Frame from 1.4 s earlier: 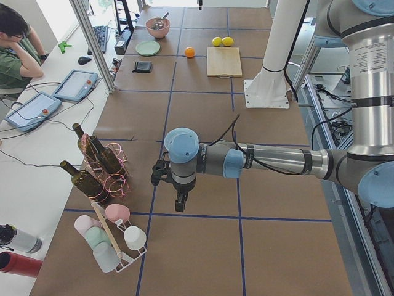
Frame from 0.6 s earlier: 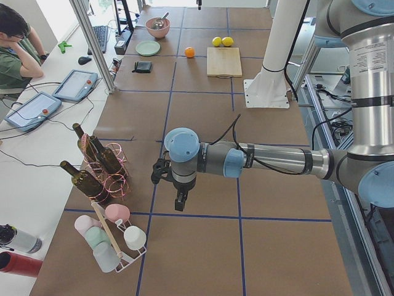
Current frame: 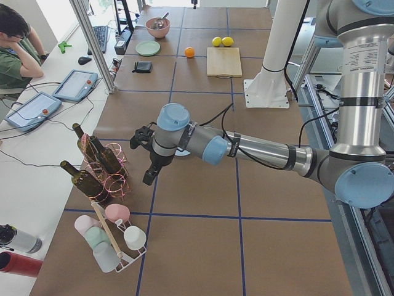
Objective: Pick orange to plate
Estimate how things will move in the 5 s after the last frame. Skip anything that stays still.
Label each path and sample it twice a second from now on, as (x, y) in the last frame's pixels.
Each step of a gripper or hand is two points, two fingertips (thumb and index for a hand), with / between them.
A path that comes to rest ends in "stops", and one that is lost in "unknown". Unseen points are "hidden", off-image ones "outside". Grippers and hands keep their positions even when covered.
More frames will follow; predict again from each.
light blue plate: (180, 142) (180, 142) (180, 142) (180, 142) (180, 142) (181, 141) (182, 135) (182, 122) (182, 103) (183, 89) (187, 89)
robot's left gripper: (150, 184)/(162, 167) (139, 156)/(155, 142) (159, 152)/(169, 138) (172, 158)/(176, 144) (177, 160)/(178, 151) (178, 158)/(179, 154) (179, 153)/(179, 152) (177, 132)/(177, 132) (175, 105)/(175, 105) (185, 97)/(185, 96) (187, 99)/(187, 96)

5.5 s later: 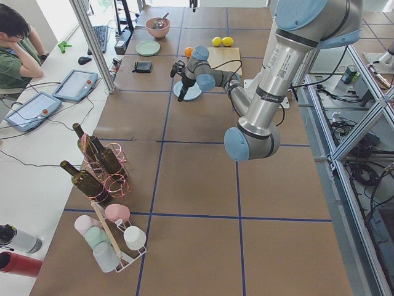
robot's left gripper: (179, 101)/(183, 91) (150, 123)/(162, 114) (143, 184)/(160, 172) (170, 217)/(182, 198) (175, 222)/(183, 201) (170, 216)/(177, 194) (168, 211)/(176, 189) stops
robot's right gripper: (192, 9)/(189, 4) (192, 9)/(189, 4) (192, 9)/(188, 4) (192, 9)/(188, 4) (191, 8)/(188, 4) (188, 16)/(186, 12) (187, 35)/(185, 30) (187, 46)/(185, 40) (189, 50)/(187, 44) (189, 53)/(187, 47) (184, 55)/(182, 50)

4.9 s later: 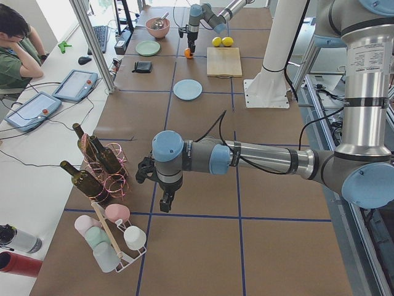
orange: (189, 53) (185, 67) (181, 80) (182, 85) (184, 87) stops
person's hand: (14, 39)/(20, 37) (13, 37)/(17, 34) (12, 34)/(13, 31) (31, 38)/(33, 35) (57, 43)/(61, 42) (62, 44)/(66, 44) (63, 44)/(67, 44) (64, 44)/(68, 44) (65, 45)/(69, 45) stops
robot's left gripper: (168, 208)/(176, 187) (168, 208)/(176, 186) (167, 207)/(175, 186) (167, 206)/(175, 185) (167, 206)/(175, 185) (167, 206)/(176, 185) (169, 208)/(177, 186) (171, 211)/(178, 190) (174, 213)/(181, 191) (176, 214)/(183, 192) (177, 214)/(183, 193)
robot's right gripper: (185, 54)/(183, 49) (178, 64)/(178, 59) (176, 82)/(177, 75) (182, 88)/(183, 81) (181, 85)/(182, 77) (173, 60)/(174, 52) (170, 29)/(168, 23) (173, 8)/(170, 2) (186, 1)/outside (194, 1)/outside (195, 1)/outside

